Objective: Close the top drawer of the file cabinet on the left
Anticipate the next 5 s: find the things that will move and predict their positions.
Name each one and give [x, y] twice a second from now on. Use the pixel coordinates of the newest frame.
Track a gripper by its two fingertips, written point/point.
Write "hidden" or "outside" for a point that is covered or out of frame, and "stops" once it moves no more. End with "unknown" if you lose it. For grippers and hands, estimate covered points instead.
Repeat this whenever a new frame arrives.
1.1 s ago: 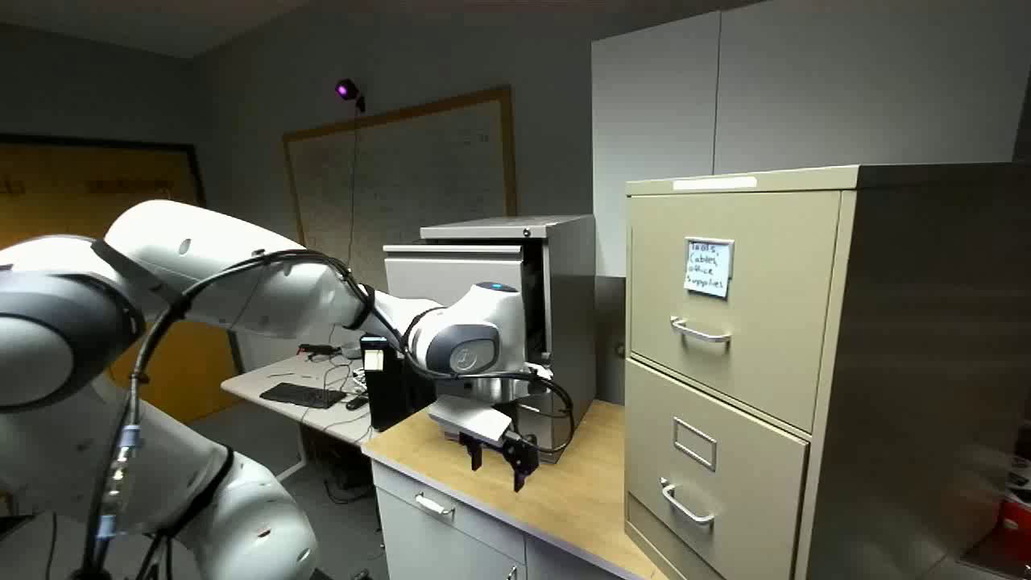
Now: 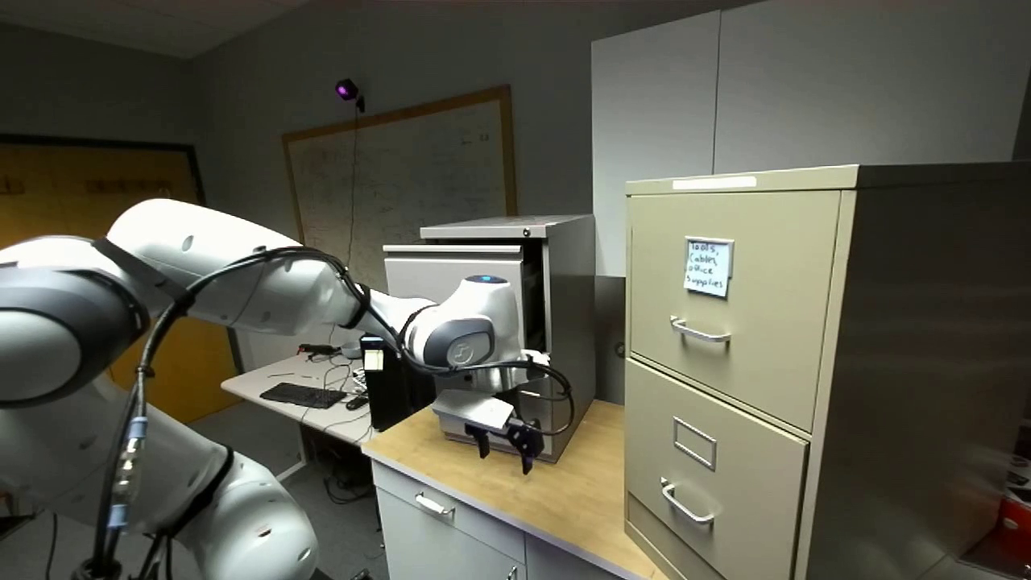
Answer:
grey file cabinet drawer: [459, 308] [459, 308] [459, 308] [459, 308] [459, 308] [459, 308] [460, 307] [469, 304] [477, 301] [482, 299] [487, 296]
gripper: [527, 471]/[487, 457] [517, 409]/[478, 408] [491, 347]/[467, 354] [475, 294]/[472, 295] [464, 267]/[464, 267] [464, 261]/[463, 261] [466, 257]/[466, 257] [475, 255]/[475, 255] [486, 252]/[486, 252] [498, 253]/[498, 253] [501, 253]/[501, 253]

